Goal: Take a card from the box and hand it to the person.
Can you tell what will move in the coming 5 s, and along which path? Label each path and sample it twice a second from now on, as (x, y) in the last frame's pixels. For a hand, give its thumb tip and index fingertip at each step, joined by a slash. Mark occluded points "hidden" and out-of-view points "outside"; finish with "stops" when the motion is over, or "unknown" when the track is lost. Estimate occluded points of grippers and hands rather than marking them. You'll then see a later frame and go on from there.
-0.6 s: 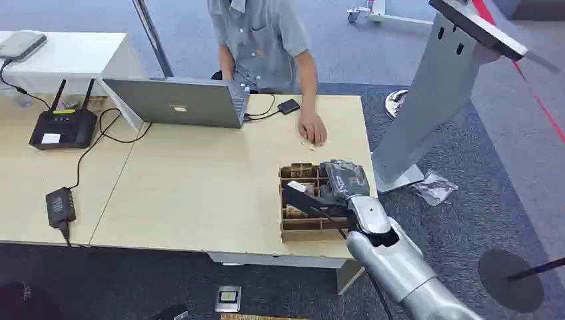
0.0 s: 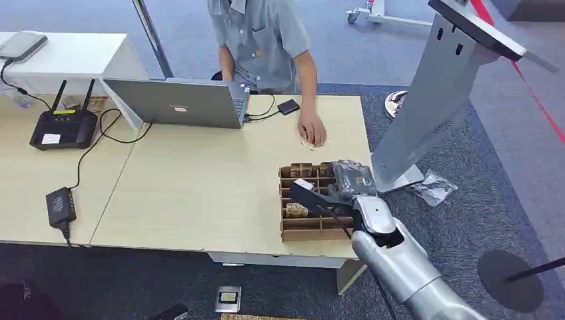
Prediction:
gold card: (334, 171) (334, 171) (334, 171) (334, 171) (334, 171) (334, 171) (335, 169) (338, 165) (341, 162) (329, 150) (318, 147)
robot hand: (331, 186)/(334, 166) (326, 186)/(327, 167) (322, 187)/(321, 167) (320, 187)/(319, 167) (325, 187)/(325, 169) (332, 185)/(332, 170) (336, 182)/(337, 170) (334, 176)/(335, 165) (332, 170)/(333, 160) (322, 163)/(324, 152) (310, 161)/(311, 150)
human hand: (303, 136)/(312, 143) (303, 136)/(312, 143) (303, 136)/(312, 143) (303, 136)/(312, 143) (303, 136)/(312, 143) (303, 136)/(312, 143) (303, 136)/(312, 143) (303, 137)/(312, 144) (304, 137)/(312, 144) (297, 150)/(298, 157) (295, 157)/(290, 164)

